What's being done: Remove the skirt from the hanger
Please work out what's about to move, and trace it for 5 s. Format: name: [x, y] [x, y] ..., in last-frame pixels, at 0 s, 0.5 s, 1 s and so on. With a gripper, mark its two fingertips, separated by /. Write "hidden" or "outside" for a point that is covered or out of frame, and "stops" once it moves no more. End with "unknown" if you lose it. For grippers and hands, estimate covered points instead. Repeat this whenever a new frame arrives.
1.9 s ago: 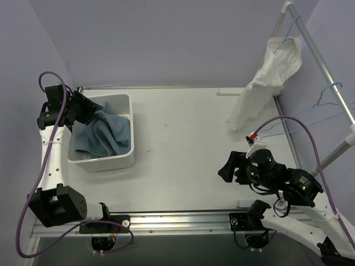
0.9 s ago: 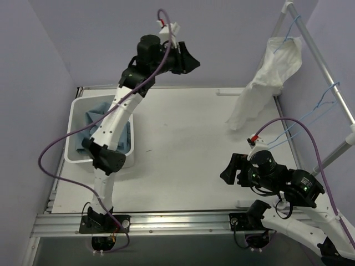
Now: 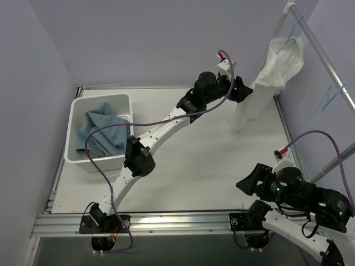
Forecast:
white pleated skirt: [269, 82] [272, 83] [267, 83] [268, 83] [267, 83] [272, 87] [276, 89] [283, 88] [279, 88] [266, 88] [254, 92]
blue wire hanger: [282, 54] [283, 54] [279, 54] [280, 54] [279, 55] [283, 57] [286, 58] [292, 58] [290, 56] [279, 55] [265, 61]
blue wire hanger: [318, 116] [318, 117] [311, 120] [311, 118] [313, 118] [312, 118] [309, 116] [310, 118] [311, 119] [309, 119] [303, 119]
robot's left gripper: [241, 82]/[253, 89] [247, 86]/[258, 93] [250, 86]/[262, 94] [250, 91]/[259, 95] [250, 85]/[258, 89] [253, 83]/[254, 83] [253, 83]/[254, 83] [255, 74]/[255, 74] [254, 68]/[254, 68] [239, 59]/[239, 59] [227, 59]/[228, 59]
robot's right gripper: [238, 185]/[250, 188] [239, 181]/[252, 185] [236, 179]/[249, 182] [236, 170]/[249, 174] [236, 171]/[249, 175] [237, 172]/[249, 176] [237, 173]/[249, 176] [239, 171]/[251, 174] [244, 171]/[256, 174] stops

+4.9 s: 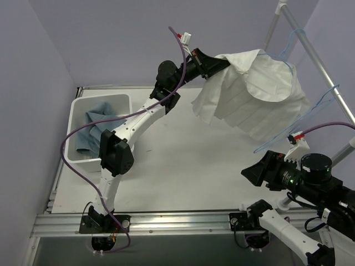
white pleated skirt: [254, 91] [257, 92] [254, 89] [250, 80] [251, 83] [235, 87] [205, 94] [171, 125] [155, 147] [155, 149] [156, 150]
blue wire hanger: [265, 61] [267, 60] [260, 56] [251, 44] [248, 43] [235, 51] [215, 64] [190, 99] [178, 121] stops
blue wire hanger: [302, 119] [309, 118] [304, 116] [302, 117] [303, 122] [312, 120] [306, 122] [311, 127] [305, 123] [312, 128] [310, 126]
robot's left gripper: [229, 60]/[229, 60] [228, 43]/[228, 43] [222, 57]/[222, 57] [212, 41]/[212, 41] [212, 46]/[211, 46] [197, 53]/[197, 52] [179, 52]/[179, 52] [158, 85]/[159, 85] [145, 111]/[146, 111] stops
robot's right gripper: [243, 172]/[256, 173] [238, 168]/[252, 169] [239, 168]/[252, 169] [237, 168]/[251, 169] [237, 170]/[252, 170] [234, 167]/[249, 166] [222, 151]/[240, 150] [213, 130]/[227, 133] [199, 109]/[209, 113] [195, 108]/[204, 113] [185, 114]/[193, 118]

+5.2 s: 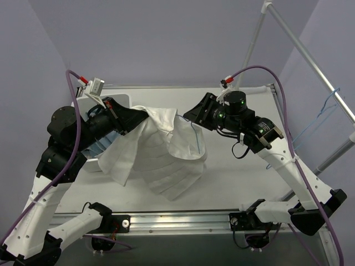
white pleated skirt: [156, 150] [156, 150] [162, 153] [169, 157] [172, 160] [171, 160] [171, 160] [171, 160] [172, 161] stops
blue wire hanger: [177, 124] [178, 123] [183, 126] [188, 131] [189, 132] [188, 132] [188, 132] [189, 133] stops
robot's left gripper: [147, 112]/[148, 113] [147, 112]/[148, 113] [147, 127]/[151, 129] [145, 135]/[153, 140] [165, 136]/[169, 138] [165, 138]/[170, 140] [164, 137]/[173, 142] [165, 142]/[174, 147] [169, 143]/[173, 145] [171, 143]/[172, 143] [162, 142]/[162, 142]
robot's right gripper: [184, 116]/[189, 119] [187, 118]/[188, 119] [194, 117]/[195, 117] [199, 119]/[201, 119] [197, 118]/[198, 118] [196, 118]/[198, 118] [196, 119]/[197, 119] [196, 120]/[198, 120] [197, 121]/[198, 121] [198, 121]/[199, 121] [200, 120]/[202, 120]

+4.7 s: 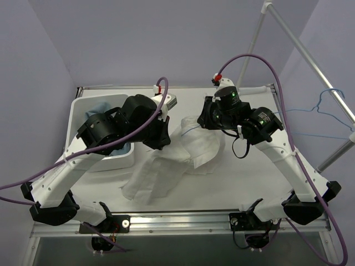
white pleated skirt: [173, 160] [175, 159] [177, 159] [178, 159] [179, 154] [189, 161] [191, 160] stops
blue wire hanger: [190, 134] [193, 133] [196, 132] [199, 132] [211, 135] [216, 137] [212, 135] [208, 135] stops
blue wire hanger: [311, 119] [310, 120] [309, 121] [307, 120] [307, 122] [306, 120] [304, 122] [304, 125] stops
robot's left gripper: [169, 142]/[169, 142] [155, 142]/[155, 142] [155, 150]/[155, 150] [156, 154]/[156, 154] [166, 154]/[167, 154] [183, 134]/[186, 136] [200, 140]/[206, 143] [201, 148]/[208, 152] [198, 148]/[206, 152] [207, 148]/[214, 151] [204, 146]/[211, 149]
robot's right gripper: [199, 121]/[201, 121] [204, 118]/[206, 118] [217, 111]/[219, 112] [215, 111]/[216, 111] [216, 105]/[217, 105] [218, 109]/[218, 109] [215, 108]/[215, 108] [213, 107]/[213, 107] stops

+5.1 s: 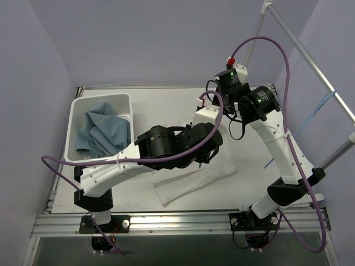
blue wire hanger: [206, 136] [208, 135] [191, 130] [181, 112] [221, 90] [264, 86] [292, 99] [299, 110] [291, 106] [296, 110] [296, 101]
blue wire hanger: [306, 126] [306, 126] [305, 125] [307, 125] [308, 123] [308, 123] [320, 131] [320, 140] [313, 136] [318, 138] [319, 141]
robot's left gripper: [201, 148]/[208, 150] [199, 148]/[200, 148] [175, 146]/[175, 146] [157, 136]/[157, 136] [195, 111]/[195, 111] [231, 107]/[231, 107] [257, 119]/[257, 119] [260, 128]/[260, 128] [250, 133]/[254, 134] [226, 115]/[239, 119] [199, 121]/[214, 126]
robot's right gripper: [213, 106]/[213, 106] [217, 105]/[217, 105] [204, 110]/[223, 112] [209, 135]/[209, 135] [208, 167]/[208, 167] [210, 180]/[210, 180] [216, 188]/[216, 188] [225, 186]/[225, 186] [227, 187]/[228, 187] [225, 186]/[233, 182] [217, 177]/[229, 172]

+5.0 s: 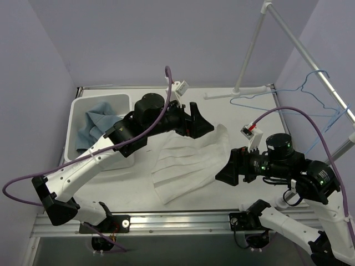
white pleated skirt: [192, 160] [192, 160] [192, 159] [189, 156] [167, 131] [121, 111] [102, 114] [108, 123] [110, 125] [109, 131] [109, 131]
blue wire hanger: [296, 100] [301, 109] [302, 105] [301, 109] [302, 106] [301, 108] [301, 107] [301, 107] stops
blue wire hanger: [318, 141] [321, 135] [320, 134] [320, 138] [323, 137] [321, 139] [321, 139] [320, 137] stops
robot's left gripper: [198, 122]/[213, 127] [169, 154]/[187, 160] [166, 162]/[183, 169] [172, 167]/[173, 167] [153, 103]/[153, 103] [97, 84]/[97, 84] [72, 80]/[73, 80] [89, 90]/[89, 90] [94, 110]/[94, 110] [106, 146]/[106, 146] [100, 141]/[109, 138]

